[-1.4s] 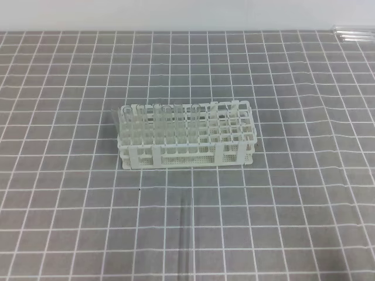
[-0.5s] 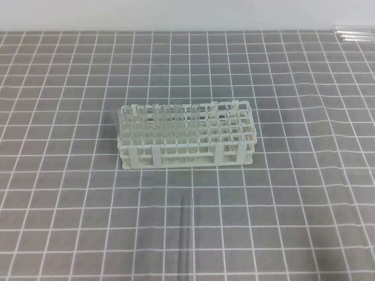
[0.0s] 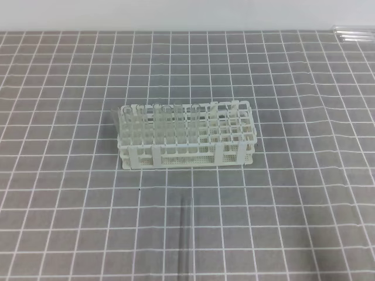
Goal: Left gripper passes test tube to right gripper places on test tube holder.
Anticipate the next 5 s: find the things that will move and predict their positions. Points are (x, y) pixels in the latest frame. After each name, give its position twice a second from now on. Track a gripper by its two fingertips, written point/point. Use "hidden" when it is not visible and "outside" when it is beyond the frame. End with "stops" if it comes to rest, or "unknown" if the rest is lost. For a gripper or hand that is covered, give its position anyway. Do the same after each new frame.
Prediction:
clear glass test tube: (185, 241) (185, 241) (185, 241) (185, 241) (185, 241) (185, 241) (185, 241) (185, 241) (185, 241) (188, 240) (197, 222)
left gripper: outside outside outside (95, 203)/(89, 193) (136, 219)/(141, 208) (177, 235)/(192, 223) (205, 248)/(230, 239) (179, 252)/(211, 259) (169, 256)/(201, 269) (176, 261)/(194, 268) (190, 249)/(200, 248)

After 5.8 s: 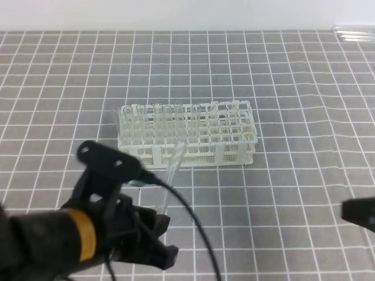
clear glass test tube: (168, 190) (162, 166) (158, 147) (163, 152) (171, 157) (173, 160) (172, 159) (174, 159) (174, 158) (174, 158) (178, 158)
left gripper: (167, 221)/(155, 213) (168, 194)/(155, 187) (169, 174)/(156, 166) (171, 177)/(159, 170) (179, 184)/(167, 174) (183, 189)/(171, 177) stops
right gripper: (343, 214)/(345, 203) (280, 177)/(284, 167) (232, 146)/(238, 137) (243, 142)/(251, 133) (209, 133)/(230, 116) (168, 130)/(202, 108) (148, 128)/(184, 106) (144, 121)/(177, 100) (143, 115)/(173, 97) (143, 113)/(165, 99) (146, 114)/(158, 104)

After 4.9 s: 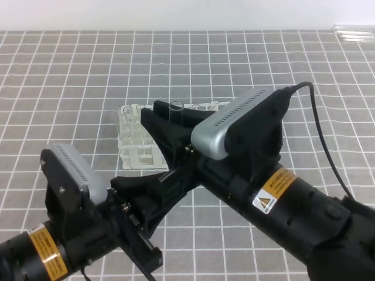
clear glass test tube: (175, 158) (187, 160) (202, 168) (217, 176) (226, 181) (231, 177) (253, 153) (253, 115) (215, 97) (210, 99) (206, 105)
left gripper: (183, 187)/(171, 175) (182, 198)/(168, 172) (141, 224)/(129, 203) (100, 249)/(90, 235) (75, 265)/(67, 253) (75, 265)/(67, 253) (75, 265)/(66, 253) stops
right gripper: (144, 113)/(156, 104) (154, 116)/(166, 106) (167, 126)/(180, 115) (181, 135)/(194, 125) (190, 141)/(202, 130) (196, 137)/(208, 126) (222, 111)/(235, 101) (233, 72)/(246, 66) (199, 58)/(210, 52) (196, 61)/(206, 56) (190, 70)/(200, 65)

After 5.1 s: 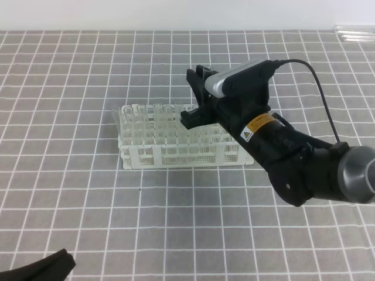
clear glass test tube: (206, 107) (206, 104) (206, 107) (206, 113) (206, 121) (207, 128) stops
right gripper: (189, 73)/(199, 67) (190, 68)/(200, 63) (190, 72)/(200, 67) (193, 73)/(205, 67) (202, 68)/(219, 60) (221, 77)/(241, 67) (282, 138)/(295, 128) (343, 199)/(348, 189) outside outside outside

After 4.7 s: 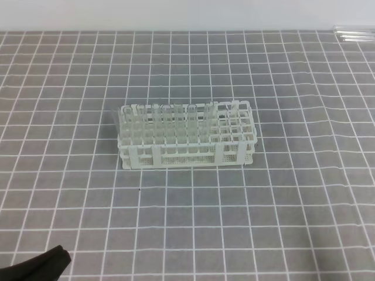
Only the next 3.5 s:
left gripper: (69, 258)/(60, 248) (69, 258)/(60, 247) (69, 258)/(60, 247) (24, 233)/(13, 224) outside outside outside outside

